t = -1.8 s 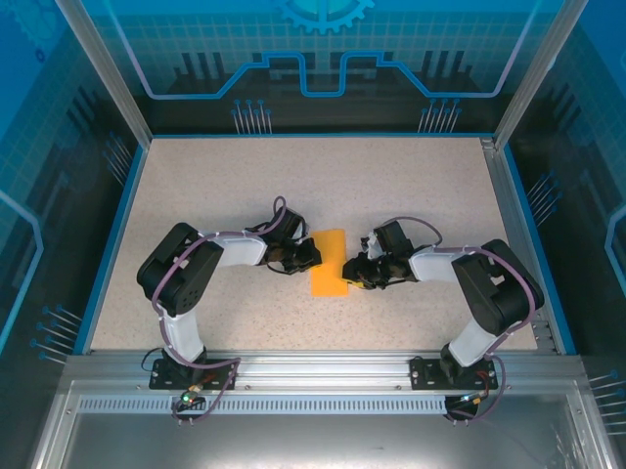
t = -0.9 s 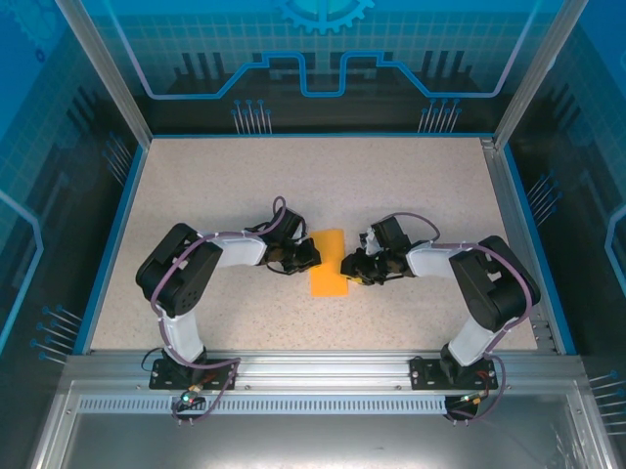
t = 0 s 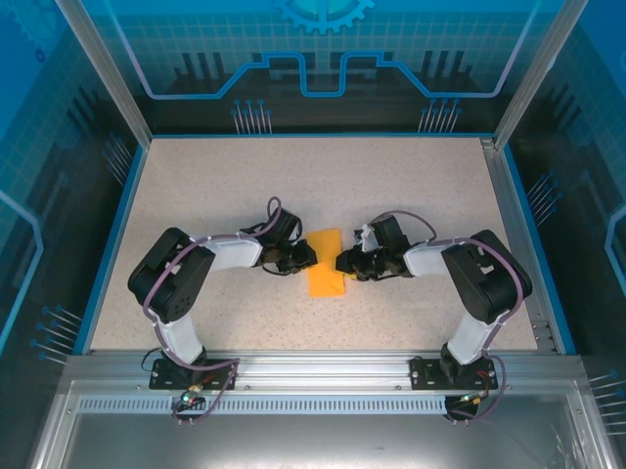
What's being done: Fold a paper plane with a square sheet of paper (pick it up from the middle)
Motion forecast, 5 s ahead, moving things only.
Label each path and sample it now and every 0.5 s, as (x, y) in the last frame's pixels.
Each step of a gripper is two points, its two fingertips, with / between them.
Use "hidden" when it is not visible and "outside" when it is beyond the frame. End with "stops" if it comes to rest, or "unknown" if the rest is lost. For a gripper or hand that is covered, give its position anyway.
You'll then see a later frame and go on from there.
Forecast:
folded orange paper: (325, 263) (326, 262) (371, 236) (347, 252) (334, 261) (332, 261) (326, 260) stops
robot's left gripper: (310, 265)/(314, 263) (302, 262)/(308, 260) (261, 247)/(272, 242) (225, 258)/(239, 250) (230, 264)/(249, 253) (280, 256)/(296, 247) (296, 245)/(308, 238) (312, 236)/(317, 233) (314, 243)/(319, 239) (306, 245)/(311, 242) (306, 245)/(311, 241)
robot's right gripper: (334, 268)/(340, 272) (335, 268)/(337, 268) (371, 232)/(372, 232) (344, 255)/(346, 254) (314, 259)/(326, 259) (326, 270)/(329, 271) (314, 274)/(318, 276) (334, 257)/(342, 261) (339, 278)/(347, 283) stops

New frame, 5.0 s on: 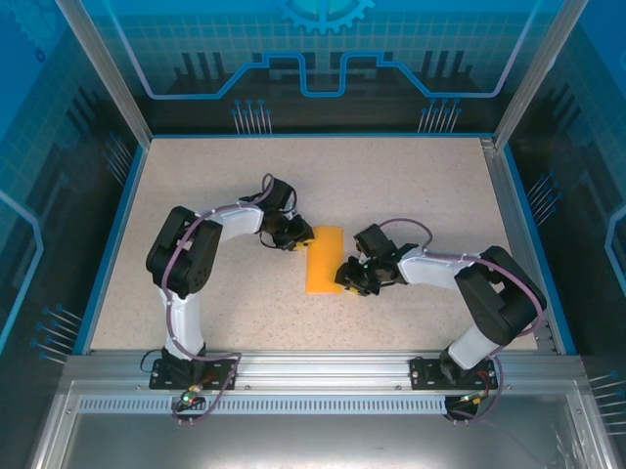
robot's right gripper: (338, 283)/(347, 287) (338, 281)/(347, 286) (335, 280)/(344, 286) (331, 275)/(340, 280) (335, 268)/(345, 273) (328, 267)/(335, 271) (324, 273)/(334, 279) (307, 294)/(318, 301) (311, 283)/(322, 291) (322, 268)/(335, 277) (318, 253)/(333, 260)

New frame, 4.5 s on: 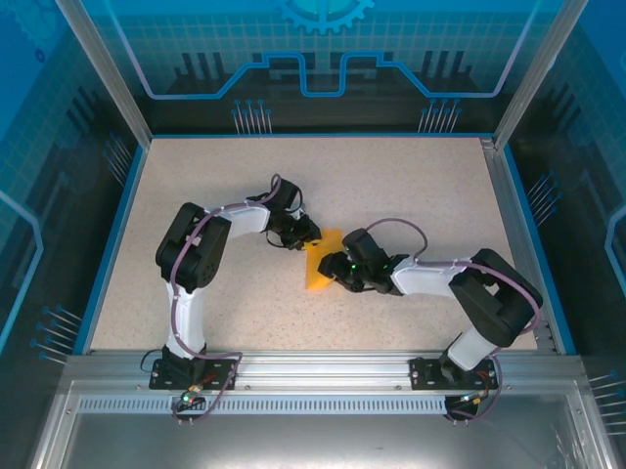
robot's left gripper: (314, 245)/(319, 242) (314, 245)/(319, 242) (314, 245)/(320, 242) (306, 247)/(317, 242) (318, 279)/(337, 291) (318, 289)/(335, 308) (321, 284)/(329, 293) (322, 279)/(330, 288) (318, 283)/(334, 303) (325, 283)/(329, 287) (327, 281)/(327, 281)
robot's right gripper: (322, 269)/(335, 277) (318, 253)/(333, 260) (323, 258)/(334, 262) (327, 260)/(332, 262) (327, 258)/(331, 260) (327, 258)/(331, 260) (327, 257)/(331, 260) (329, 256)/(333, 259) (327, 255)/(331, 257) (327, 255)/(331, 257) (330, 256)/(336, 260)

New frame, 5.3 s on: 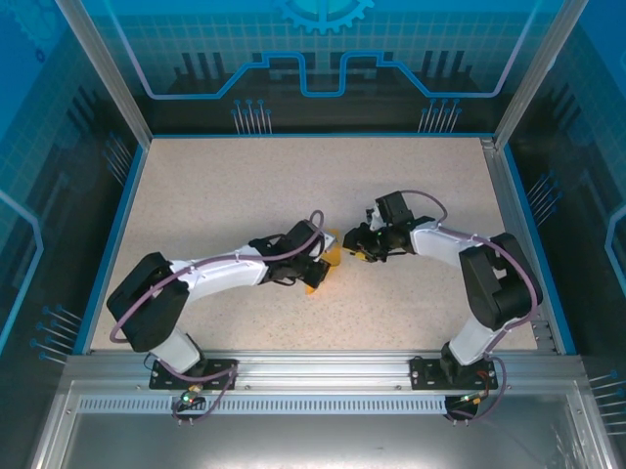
robot's left gripper: (323, 272)/(323, 273) (320, 264)/(320, 264) (314, 264)/(315, 264) (311, 268)/(311, 268) stops
robot's right gripper: (344, 248)/(351, 253) (345, 250)/(351, 254) (337, 247)/(341, 249) (331, 257)/(335, 259) (329, 269)/(333, 270) stops

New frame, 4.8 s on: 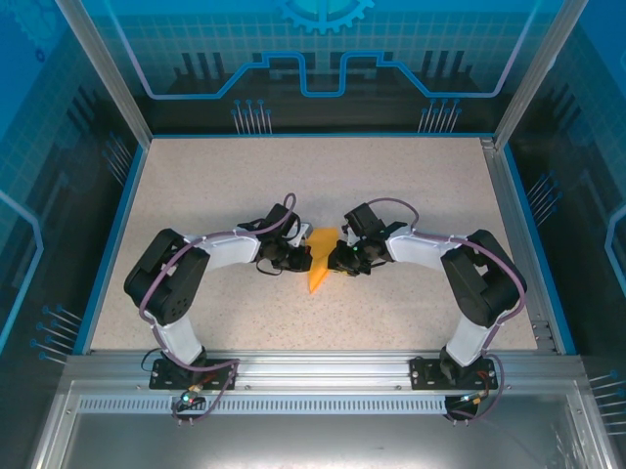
robot's right gripper: (330, 268)/(335, 270) (330, 270)/(335, 272) (330, 271)/(335, 273) (310, 280)/(312, 280) (309, 283)/(311, 284) (310, 285)/(312, 286) (310, 286)/(312, 287) (333, 252)/(336, 253) (327, 241)/(331, 242) stops

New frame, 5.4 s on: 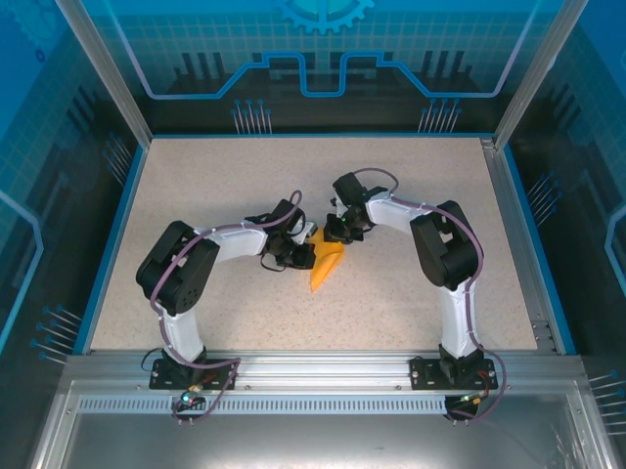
robot's right gripper: (328, 241)/(332, 242) (337, 236)/(341, 237) (321, 284)/(322, 285) (311, 289)/(312, 289) (310, 287)/(312, 288) (309, 287)/(311, 288) (318, 274)/(320, 275) (319, 276)/(321, 277) (326, 267)/(328, 268) (329, 268)/(332, 269) (335, 260)/(337, 262)

